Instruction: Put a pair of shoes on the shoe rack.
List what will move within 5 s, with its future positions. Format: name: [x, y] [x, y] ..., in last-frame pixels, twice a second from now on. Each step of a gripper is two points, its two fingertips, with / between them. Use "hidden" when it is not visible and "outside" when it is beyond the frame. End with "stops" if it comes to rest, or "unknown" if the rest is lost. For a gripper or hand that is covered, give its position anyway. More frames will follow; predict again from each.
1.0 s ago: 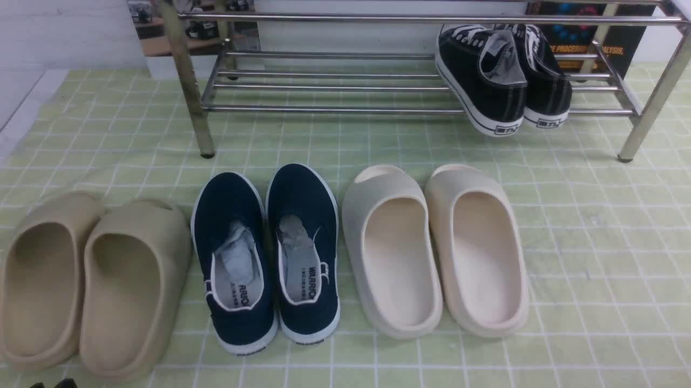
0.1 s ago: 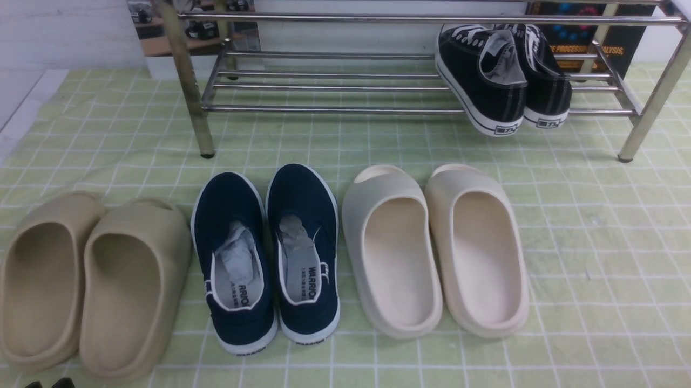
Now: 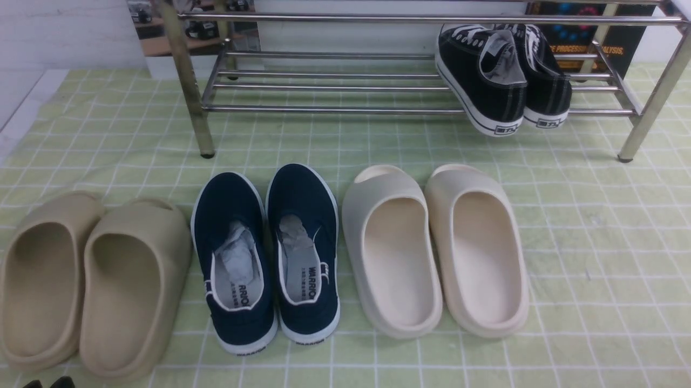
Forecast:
navy canvas shoe: [234, 262] [234, 262] [234, 262] [234, 262] [234, 262] [238, 249] [254, 185] [270, 120] [283, 71] [285, 80] [285, 80]
robot's left gripper: outside [39, 378]/[67, 375] outside outside [199, 260]/[203, 259] [195, 271]/[232, 260] [198, 201]/[199, 201] [270, 101]/[271, 101] [269, 66]/[277, 65] [233, 25]/[281, 19] [264, 222]/[310, 208]

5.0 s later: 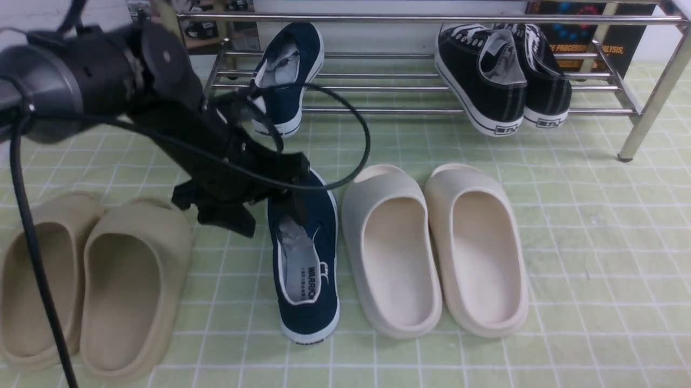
navy canvas shoe: [303, 253] [307, 253] [334, 137] [344, 83] [347, 85] stops
robot's left gripper: [264, 222]/[310, 208] [292, 246]/[292, 246] [316, 128]/[316, 127] [332, 92]/[332, 92] [333, 65]/[347, 62] outside [169, 57]/[169, 57] [129, 269]/[129, 269] [78, 345]/[78, 345] outside outside

